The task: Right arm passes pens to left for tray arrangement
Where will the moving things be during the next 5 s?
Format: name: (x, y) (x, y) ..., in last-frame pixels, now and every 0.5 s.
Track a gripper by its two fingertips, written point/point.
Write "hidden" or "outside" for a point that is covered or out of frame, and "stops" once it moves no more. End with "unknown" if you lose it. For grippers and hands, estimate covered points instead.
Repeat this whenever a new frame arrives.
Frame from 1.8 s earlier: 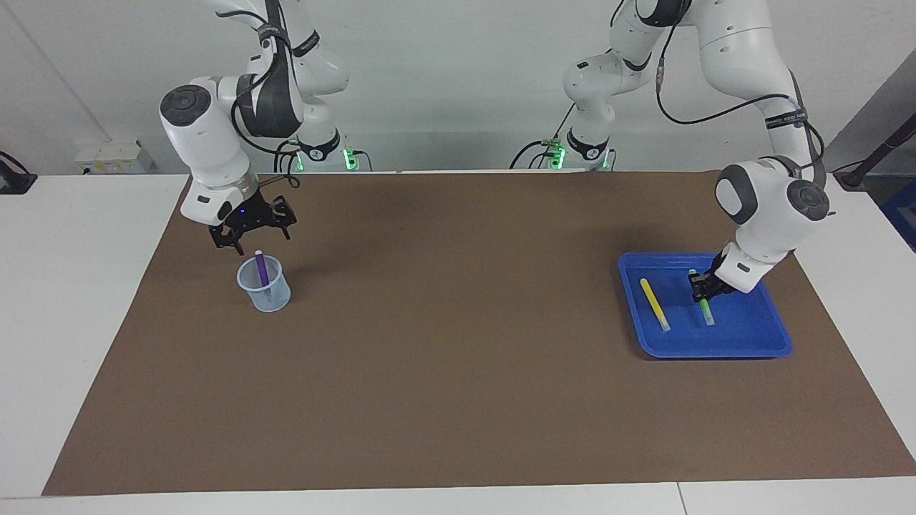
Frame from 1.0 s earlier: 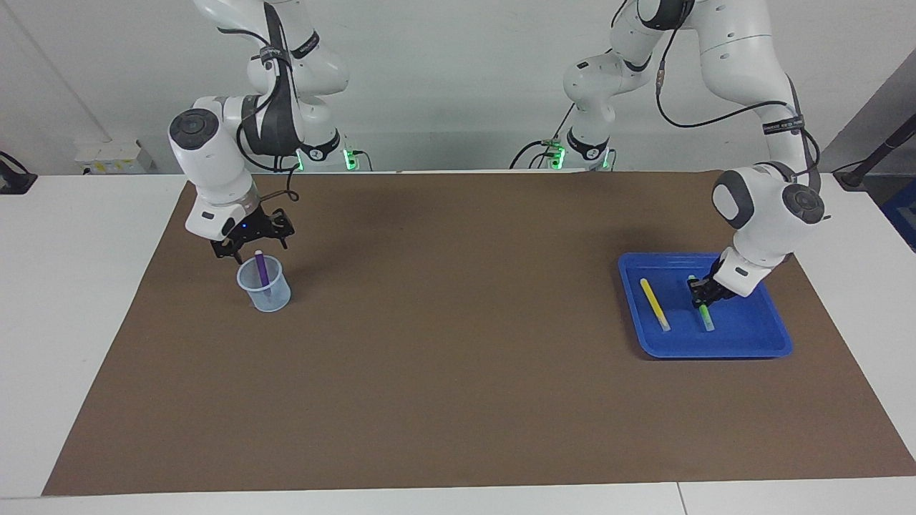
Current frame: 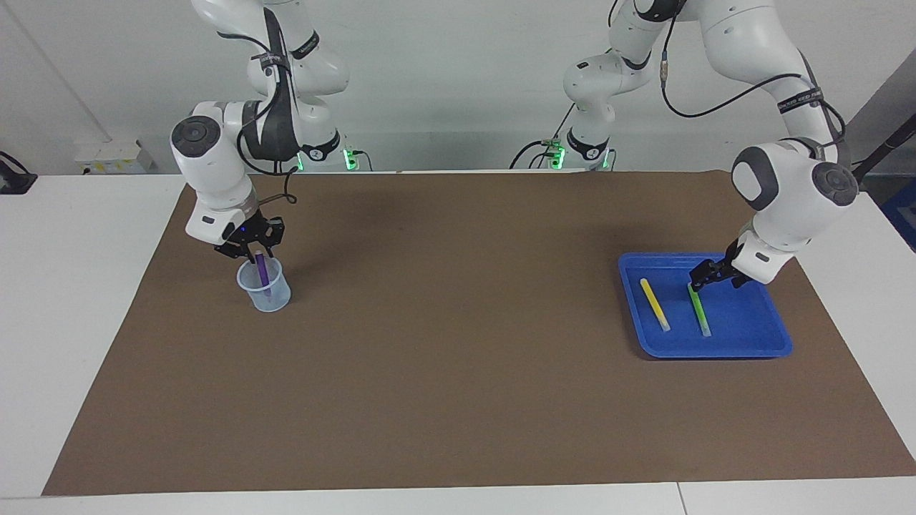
purple pen: (263, 278) (266, 276) (267, 275) (260, 266) (246, 249) (253, 234) (296, 224) (341, 210) (388, 194) (429, 185) (454, 182)
robot's left gripper: (696, 290)/(734, 286) (691, 250)/(725, 242) (659, 213)/(691, 202) (613, 193)/(642, 177) (578, 190)/(599, 168) (552, 200)/(564, 172) (528, 205)/(530, 176) (498, 204)/(495, 177) (480, 204)/(474, 179) (455, 190)/(449, 166) (442, 181)/(438, 160)
robot's right gripper: (254, 261)/(270, 255) (257, 259)/(265, 256) (257, 258)/(265, 255) (248, 245)/(256, 243) (232, 227)/(241, 224) (230, 207)/(239, 204) (276, 201)/(284, 196) (315, 191)/(322, 185) (361, 176)/(367, 168) (402, 171)/(407, 163) (430, 168)/(435, 159)

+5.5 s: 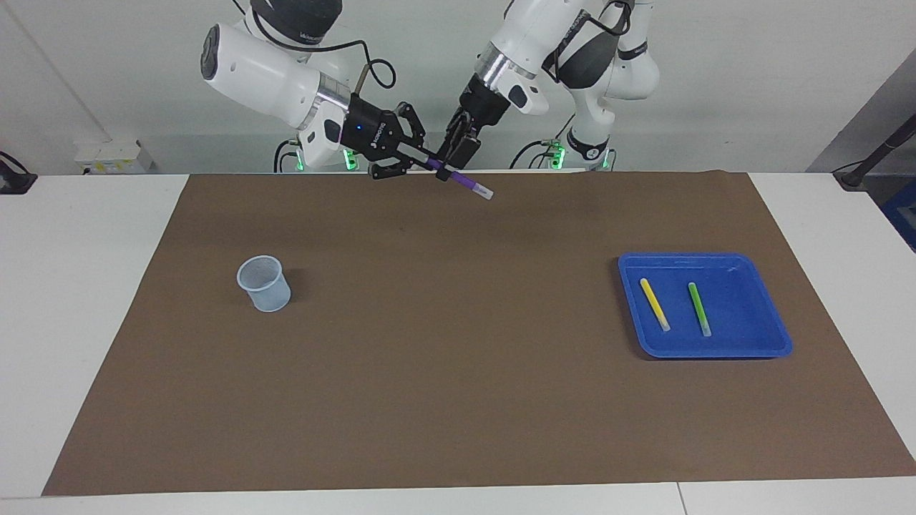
purple pen: (461, 179) (461, 177) (460, 177) (458, 176) (458, 175) (459, 177) (476, 185) (524, 200) (595, 212) (666, 222) (716, 240)
robot's left gripper: (440, 177)/(439, 159) (440, 173)/(442, 158) (441, 173)/(443, 161) (443, 180)/(445, 166) (446, 181)/(447, 176) (447, 181)/(447, 176) (450, 184)/(450, 180) (509, 205)/(511, 200) (589, 216)/(592, 211) (657, 221)/(663, 218) (708, 237)/(715, 235)
robot's right gripper: (432, 167)/(436, 158) (432, 167)/(436, 158) (432, 167)/(436, 158) (432, 168)/(436, 159) (432, 167)/(437, 158) (432, 167)/(437, 158) (421, 182)/(439, 147) (409, 188)/(434, 143) (363, 196)/(397, 158) (306, 205)/(348, 174) (233, 210)/(285, 188)

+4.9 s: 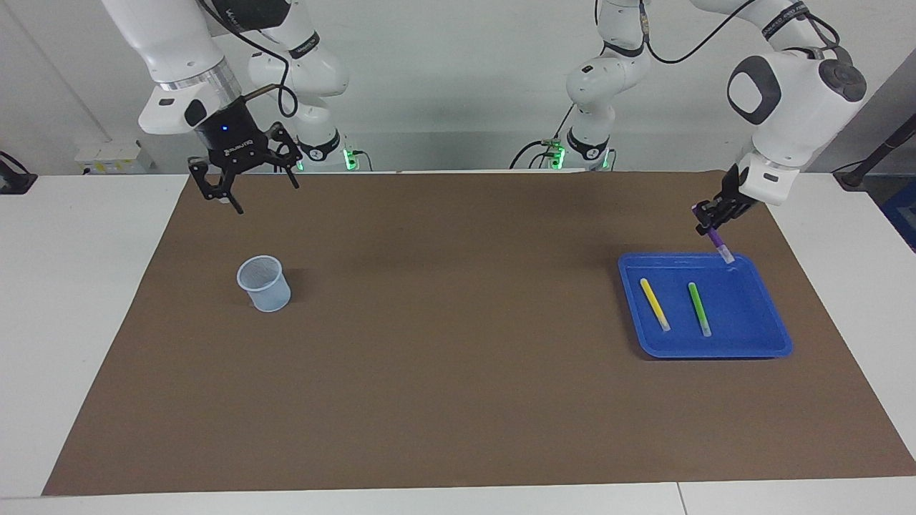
purple pen: (714, 235) (728, 276) (740, 293) (736, 301) stops
robot's left gripper: (703, 232)/(710, 230) (720, 272)/(728, 271) (735, 287)/(743, 286) (727, 298)/(735, 297) (721, 302)/(739, 300) (715, 299)/(752, 295) (725, 275)/(761, 267) (735, 223)/(770, 210) (721, 177)/(760, 164) (698, 172)/(740, 161) (701, 174)/(743, 165)
robot's right gripper: (243, 210)/(294, 187) (175, 208)/(234, 191) (166, 214)/(224, 199) stops

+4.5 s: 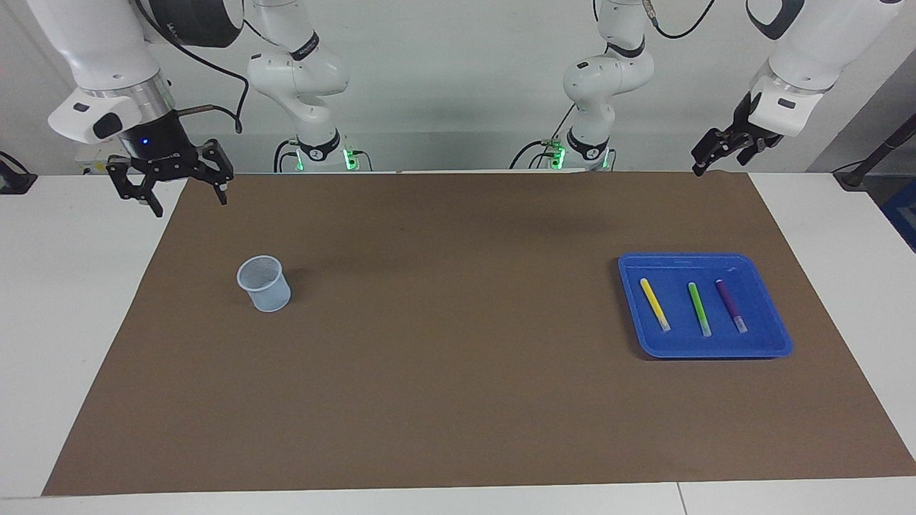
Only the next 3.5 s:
robot's left gripper: (699, 172)/(740, 161) (701, 175)/(743, 165) (699, 195)/(742, 187) (700, 190)/(744, 182) stops

